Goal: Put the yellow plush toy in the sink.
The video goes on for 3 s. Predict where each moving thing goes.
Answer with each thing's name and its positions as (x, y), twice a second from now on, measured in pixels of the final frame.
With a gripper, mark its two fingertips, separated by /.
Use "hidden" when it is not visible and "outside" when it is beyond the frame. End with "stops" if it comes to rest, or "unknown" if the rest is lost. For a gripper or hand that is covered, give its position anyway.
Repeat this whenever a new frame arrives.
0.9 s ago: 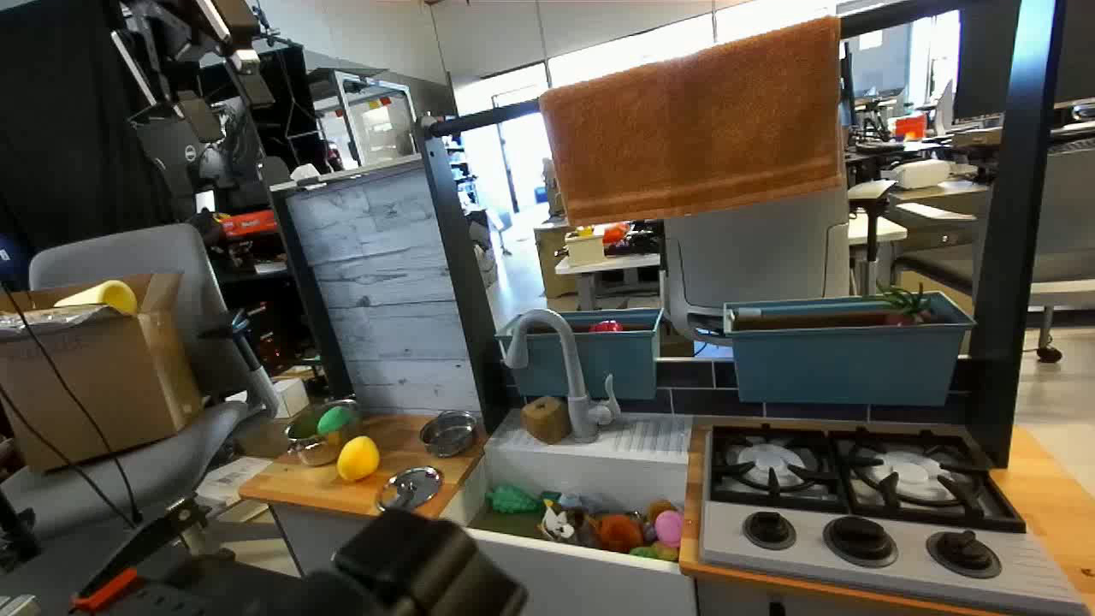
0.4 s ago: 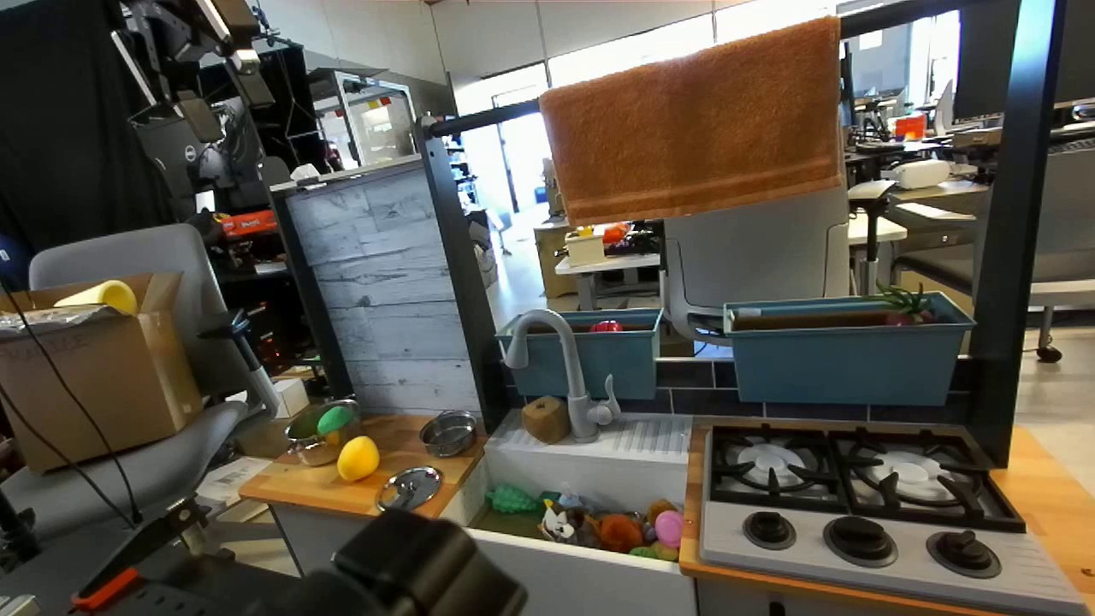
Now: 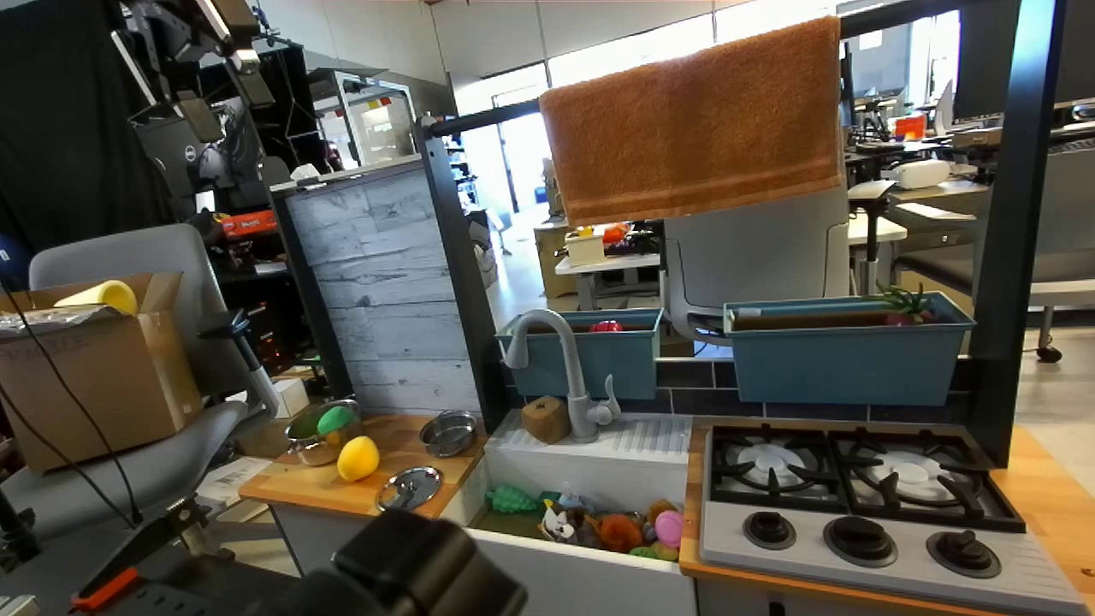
gripper: (264, 104)/(219, 138) (264, 104)/(219, 138) (264, 104)/(219, 138) (301, 155)/(247, 179) (319, 254)/(259, 269) (333, 292)/(273, 308) (347, 327)/(290, 342)

